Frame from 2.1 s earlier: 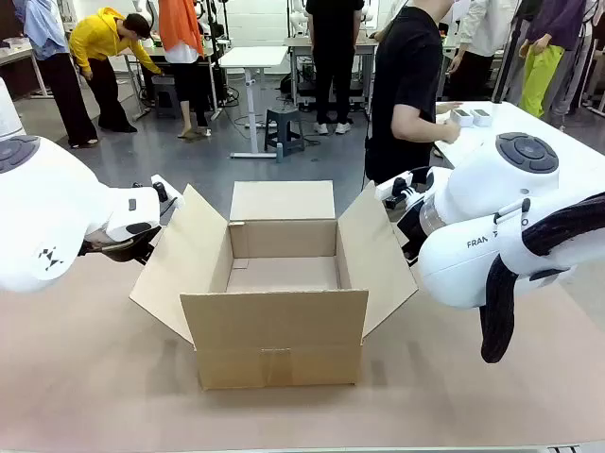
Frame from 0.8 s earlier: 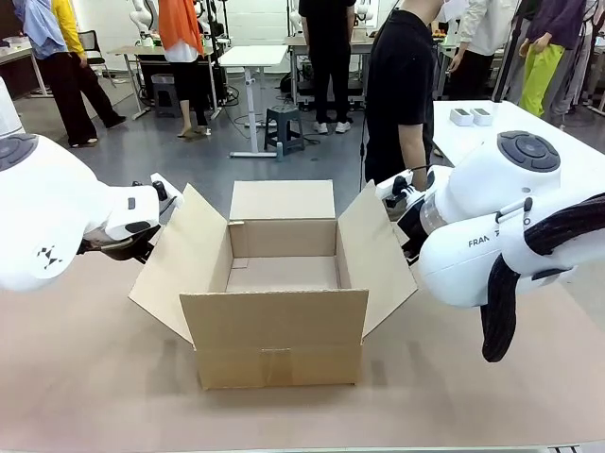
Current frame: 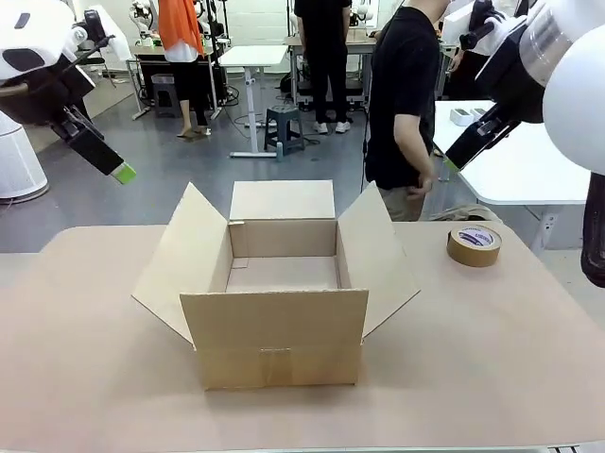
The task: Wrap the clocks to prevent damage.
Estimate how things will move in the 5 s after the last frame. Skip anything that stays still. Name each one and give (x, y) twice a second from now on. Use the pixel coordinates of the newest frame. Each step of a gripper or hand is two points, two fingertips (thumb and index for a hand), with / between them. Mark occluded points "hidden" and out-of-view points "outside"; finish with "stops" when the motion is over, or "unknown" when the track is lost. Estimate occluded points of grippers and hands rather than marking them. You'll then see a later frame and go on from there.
small white digital clock: (461, 117) (461, 117) (461, 117) (461, 117) hidden hidden hidden (506, 138) hidden hidden (506, 144)
small white digital clock: (481, 117) hidden (481, 117) (481, 117) hidden hidden hidden (521, 137) (524, 141) stops
hand on the left: (430, 184)/(418, 197) (473, 116)/(476, 120) (493, 109)/(500, 111) (491, 117)/(497, 116) (515, 125)/(523, 126) (533, 132)/(543, 135) (530, 137)/(540, 143) (529, 142)/(539, 151) (564, 153)/(572, 161) (597, 159)/(603, 165) (589, 141)/(597, 147)
hand on the right: outside outside outside (451, 107)/(458, 109) (469, 107)/(476, 107) (484, 111)/(494, 108) (491, 125)/(506, 120) (498, 138)/(518, 132) outside outside (526, 117)/(542, 115)
robot's left gripper: (129, 179)/(102, 148) (134, 197)/(109, 168) (57, 179)/(75, 147) (31, 133)/(55, 102) (51, 149)/(61, 134) (51, 153)/(58, 140) (53, 150)/(53, 150) (52, 152)/(52, 151) (100, 151)/(100, 151) (178, 194)/(178, 194) (185, 199)/(185, 199)
robot's right gripper: (497, 136)/(453, 167) (488, 152)/(447, 182) (504, 121)/(490, 156) (545, 100)/(544, 130) (529, 142)/(529, 143) (527, 149)/(527, 151) (525, 151)/(525, 151) (526, 151)/(526, 151) (443, 177)/(442, 178) (389, 198)/(388, 199) (385, 198)/(385, 198)

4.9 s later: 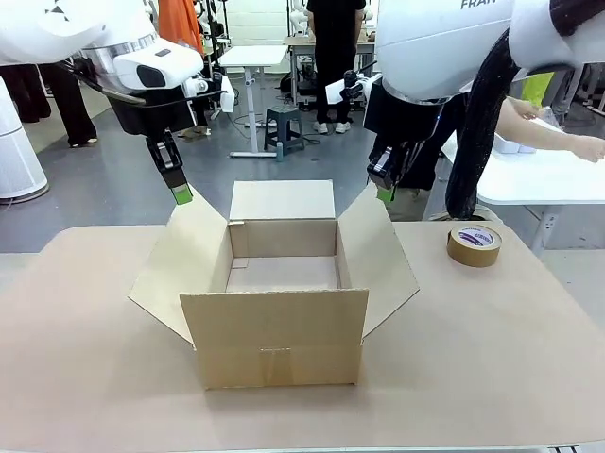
hand on the left: (597, 143)/(603, 151) (558, 132)/(568, 133) (543, 157)/(551, 160) (539, 163)/(546, 167) outside outside outside outside outside outside outside
hand on the right: (526, 117)/(542, 115) outside outside outside outside outside outside outside (490, 118)/(497, 109) (472, 120)/(481, 113) (481, 127)/(491, 122)
robot's left gripper: (187, 201)/(186, 200) (205, 214)/(204, 214) (200, 216)/(199, 216) (183, 235)/(183, 235) (178, 246)/(178, 246) (182, 255)/(181, 255) (183, 266)/(182, 266) stops
robot's right gripper: (384, 199)/(384, 199) (384, 211)/(383, 211) (386, 228)/(386, 228) (394, 241)/(393, 242) (403, 257)/(403, 257) (397, 269)/(397, 269) (395, 277)/(395, 277) stops

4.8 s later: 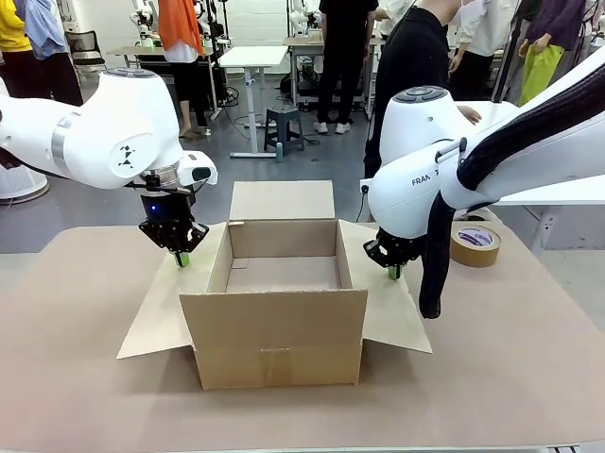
hand on the right: (473, 124)/(481, 118) (493, 131)/(506, 128) (492, 130)/(504, 126) (487, 129)/(498, 124) (470, 127)/(478, 126) (473, 128)/(484, 125) (476, 129)/(487, 125) (484, 130)/(495, 126) (496, 130)/(508, 126) (490, 130)/(502, 126) (486, 129)/(497, 126)

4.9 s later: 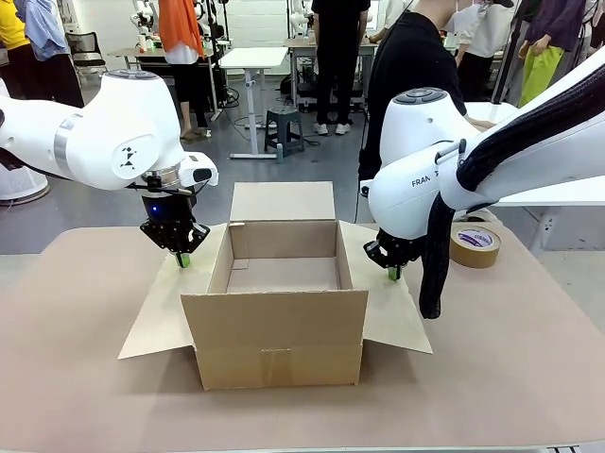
clear bubble wrap: hidden hidden hidden hidden hidden hidden hidden hidden (364, 153) (313, 182) (283, 232)
hand on the left: outside outside outside outside outside outside outside outside (352, 147)/(348, 160) (292, 168)/(276, 182) (259, 212)/(239, 224)
hand on the right: (486, 129)/(497, 126) outside outside outside outside outside outside outside outside (333, 158)/(353, 179) (310, 199)/(332, 228)

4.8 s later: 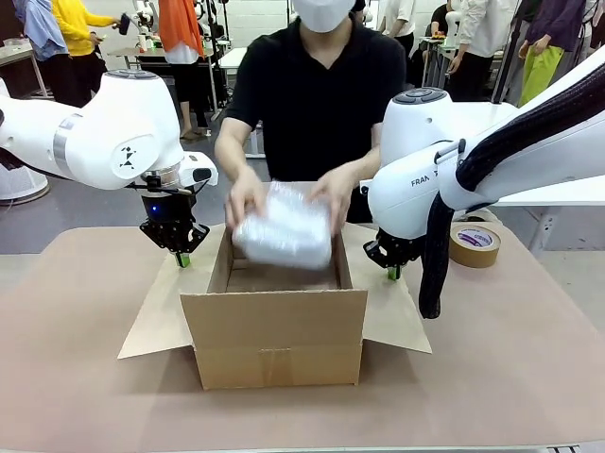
clear bubble wrap: (284, 229) (283, 236) (283, 242) (282, 249) (282, 255) (281, 261) (281, 268) stops
hand on the left: (261, 212)/(239, 225) (257, 211)/(238, 223) (253, 210)/(237, 221) (248, 209)/(236, 220) (244, 208)/(235, 218) (240, 207)/(233, 217) (236, 206)/(232, 215) (238, 196)/(235, 205) (249, 173)/(243, 183) (270, 196)/(268, 209) (254, 263)/(226, 291)
hand on the right: (308, 198)/(332, 229) (313, 200)/(333, 227) (317, 201)/(334, 225) (322, 202)/(335, 223) (327, 204)/(336, 221) (331, 205)/(338, 219) (336, 207)/(339, 216) (337, 202)/(336, 211) (333, 190)/(329, 199) (299, 213)/(292, 221) (299, 214)/(292, 222)
robot's left gripper: (184, 263)/(184, 263) (184, 263)/(184, 263) (184, 263)/(184, 263) (184, 258)/(183, 258) (181, 253)/(181, 253) (181, 253)/(181, 253) (178, 252)/(178, 252) (155, 245)/(155, 245) (50, 215)/(50, 215) (20, 230)/(21, 229) (23, 224)/(23, 224)
robot's right gripper: (394, 276)/(394, 276) (394, 276)/(394, 276) (394, 276)/(394, 276) (402, 269)/(401, 269) (467, 220)/(467, 220) (491, 220)/(491, 220) (489, 220)/(488, 220) (502, 219)/(502, 219) (554, 208)/(554, 208) (567, 213)/(568, 213) (566, 210)/(566, 210)

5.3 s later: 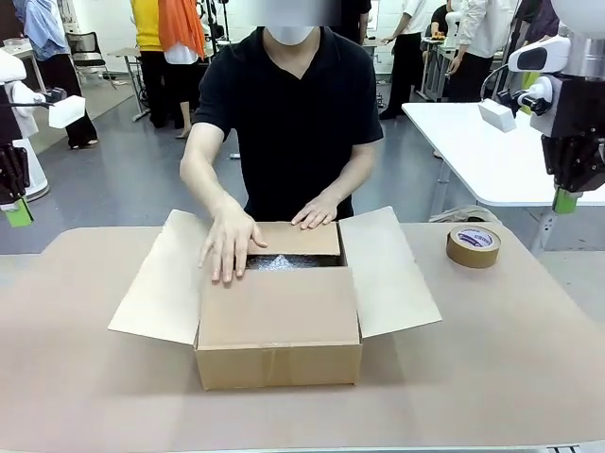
hand on the left: (266, 245)/(239, 276) (269, 260)/(244, 287) stops
hand on the right: (299, 216)/(292, 224) (307, 192)/(302, 201) (331, 208)/(332, 217) (344, 218)/(347, 227) (351, 219)/(355, 229) (358, 220)/(360, 231) stops
robot's right gripper: (566, 210)/(566, 210) (566, 210)/(566, 210) (566, 210)/(566, 210) (566, 210)/(566, 210) (566, 210)/(566, 210) (566, 210)/(566, 210) (521, 219)/(522, 220) (499, 227)/(499, 227) (487, 233)/(487, 233) (454, 257)/(454, 257) (416, 276)/(416, 276)

